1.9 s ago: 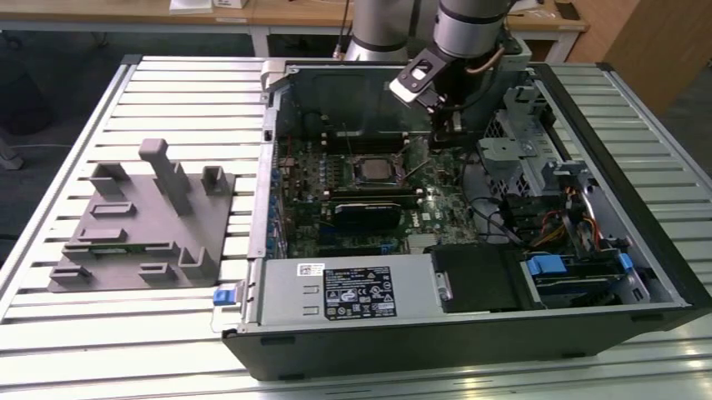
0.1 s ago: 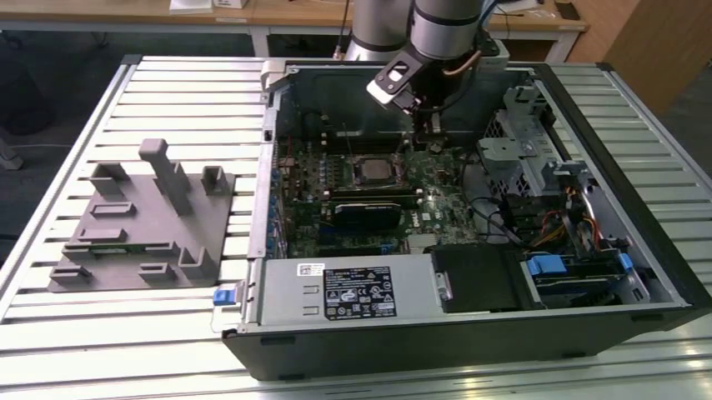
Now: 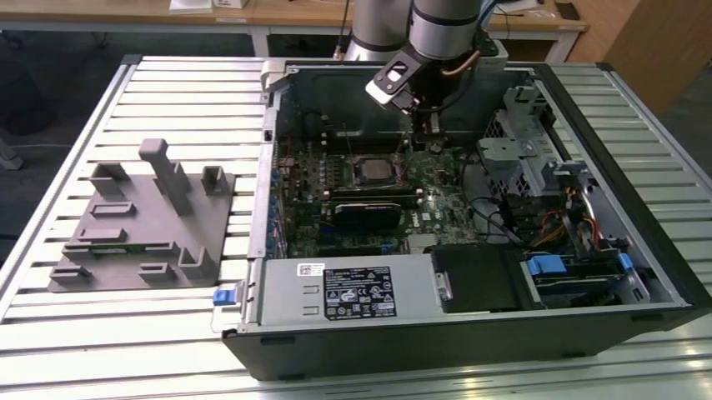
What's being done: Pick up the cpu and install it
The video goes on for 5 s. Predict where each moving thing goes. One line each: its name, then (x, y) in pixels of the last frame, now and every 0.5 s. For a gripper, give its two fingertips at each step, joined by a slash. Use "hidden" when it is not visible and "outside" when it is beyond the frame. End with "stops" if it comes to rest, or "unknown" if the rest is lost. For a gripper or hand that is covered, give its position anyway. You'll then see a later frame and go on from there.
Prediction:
metal CPU socket lever: (408, 163) (405, 162) (403, 162) (401, 162) (398, 163) (395, 164) (392, 165) (389, 166) (386, 170) (383, 174) (380, 177)
gripper: (416, 153)/(416, 153) (413, 154)/(413, 154) (411, 154)/(411, 154) (409, 155)/(409, 155) (407, 156)/(407, 156) (403, 158)/(403, 157) (395, 160)/(395, 160) (388, 161)/(388, 160) (378, 162)/(377, 162) (370, 165)/(370, 165) (367, 168)/(367, 168)

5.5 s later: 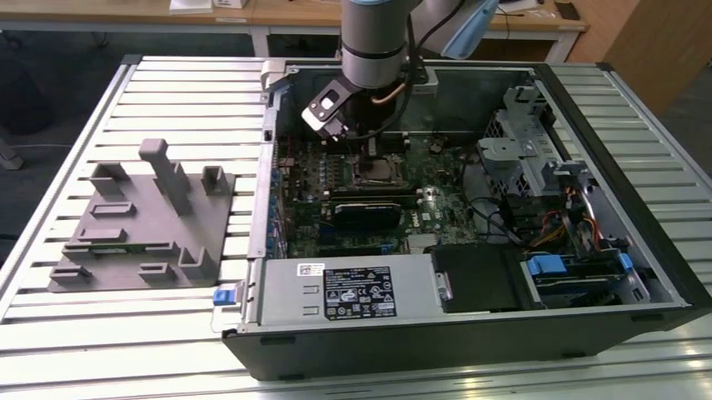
gripper: (365, 172)/(365, 171) (365, 172)/(365, 172) (366, 169)/(366, 169) (368, 169)/(368, 169) (374, 169)/(373, 169) (376, 169)/(376, 169) (376, 169)/(376, 169) (377, 167)/(377, 167) (377, 164)/(377, 164) (379, 154)/(379, 154) (380, 144)/(380, 144)

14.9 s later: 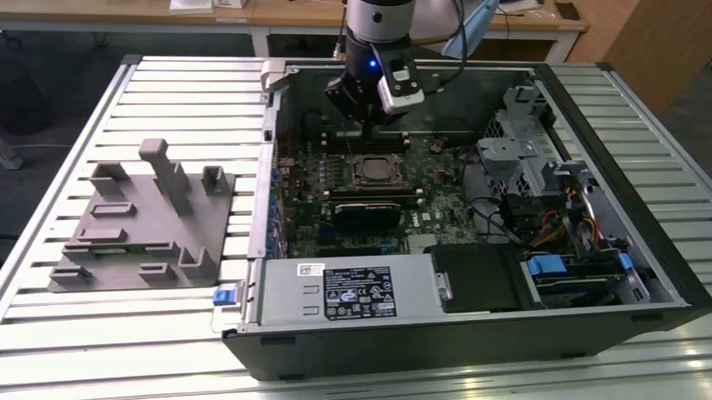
gripper: (366, 143)/(366, 143) (366, 144)/(366, 144) (364, 144)/(364, 144) (359, 144)/(358, 144) (356, 145)/(356, 145) (355, 146)/(354, 146) (353, 146)/(353, 146) (350, 147)/(349, 147) (342, 147)/(342, 147) (338, 145)/(337, 145) (335, 141)/(335, 141)

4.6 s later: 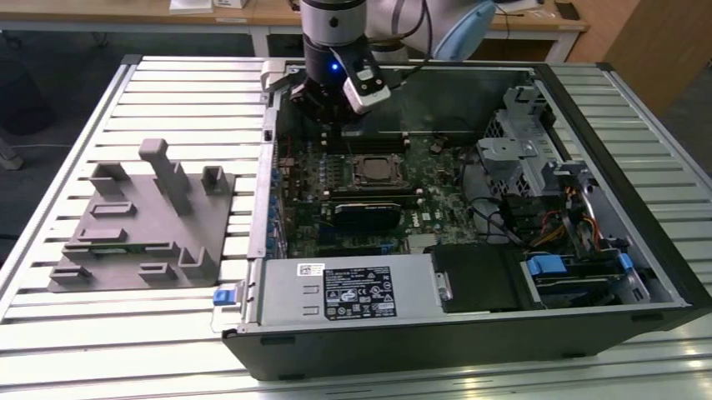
metal CPU socket lever: (349, 146) (349, 146) (349, 146) (349, 146) (349, 145) (350, 145) (351, 144) (353, 144) (355, 145) (359, 146) (364, 146)
gripper: (337, 144)/(337, 144) (335, 140)/(335, 140) (336, 138)/(335, 138) (337, 138)/(337, 138) (340, 138)/(339, 138) (342, 138)/(342, 138) (345, 138)/(344, 138) (348, 138)/(347, 138) (351, 138)/(350, 138) stops

